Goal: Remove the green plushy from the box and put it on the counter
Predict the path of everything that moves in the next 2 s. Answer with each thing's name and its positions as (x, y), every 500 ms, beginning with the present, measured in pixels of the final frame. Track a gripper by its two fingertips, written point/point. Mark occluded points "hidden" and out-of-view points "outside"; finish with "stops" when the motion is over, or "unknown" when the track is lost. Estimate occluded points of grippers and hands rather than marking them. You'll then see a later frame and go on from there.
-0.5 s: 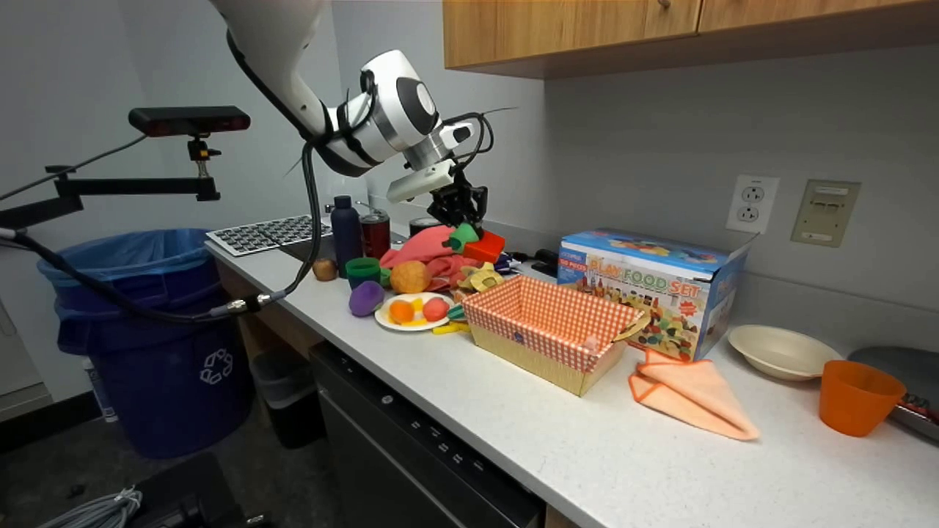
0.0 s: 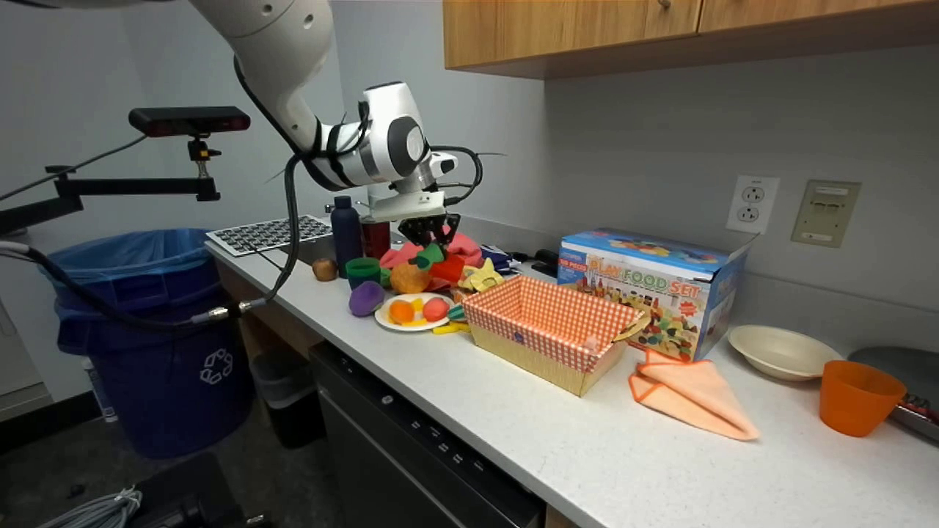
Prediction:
green plushy: (428, 258) (444, 283) (451, 296) stops
small red box: (446, 270) (457, 295) (466, 306) stops
purple plush fruit: (365, 298) (357, 305) (350, 309) (357, 308) (361, 307)
gripper: (446, 255)/(437, 256) (461, 292)/(452, 291) (474, 297)/(448, 295) (483, 291)/(444, 289) (480, 274)/(440, 273)

